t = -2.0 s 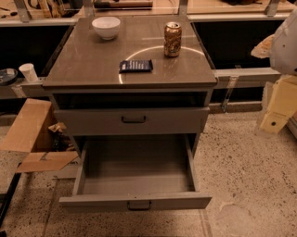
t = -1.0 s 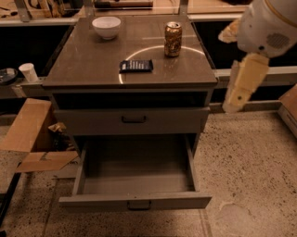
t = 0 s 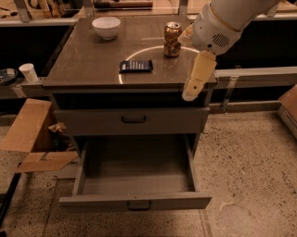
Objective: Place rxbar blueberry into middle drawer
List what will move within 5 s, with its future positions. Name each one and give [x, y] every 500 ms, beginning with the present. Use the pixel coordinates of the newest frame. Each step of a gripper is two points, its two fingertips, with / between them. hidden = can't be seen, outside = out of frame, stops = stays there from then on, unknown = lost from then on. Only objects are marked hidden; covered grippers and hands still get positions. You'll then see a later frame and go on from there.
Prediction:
robot gripper with yellow fingers: [187, 98]/[179, 40] [177, 90]/[173, 38] [167, 82]/[167, 37] [159, 76]/[162, 36] [155, 75]/[158, 36] [150, 74]/[154, 37] [144, 74]/[151, 40] [139, 75]/[150, 44] [134, 76]/[145, 49] [132, 75]/[139, 53] [132, 71]/[134, 55]

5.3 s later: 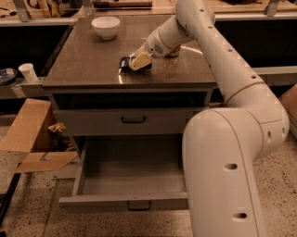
dark blue rxbar blueberry snack bar: [135, 63] [134, 59] [131, 63] [126, 73] [127, 87] [131, 109] [132, 130] [136, 132] [144, 143] [154, 158] [157, 167]
robot gripper with yellow fingers: [132, 68]/[131, 56] [131, 64]/[132, 52] [127, 68]/[128, 54] [123, 79]/[124, 64] [123, 93]/[125, 78] [127, 115]/[130, 100] [127, 136]/[130, 121] [131, 138]/[134, 124] [140, 149]/[142, 135] [150, 162]/[152, 151] [154, 171]/[157, 161]

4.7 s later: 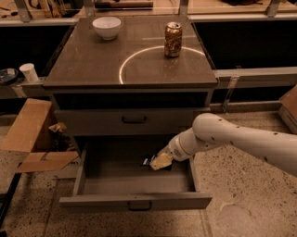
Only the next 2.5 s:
dark blue rxbar blueberry snack bar: [157, 163] [158, 169] [161, 175] [162, 177] [164, 177] [166, 180]
robot gripper with yellow fingers: [153, 167]/[156, 156] [155, 173]/[158, 163] [158, 179]/[161, 169] [158, 180]/[161, 171] [161, 180]/[163, 171] [159, 180]/[165, 166]

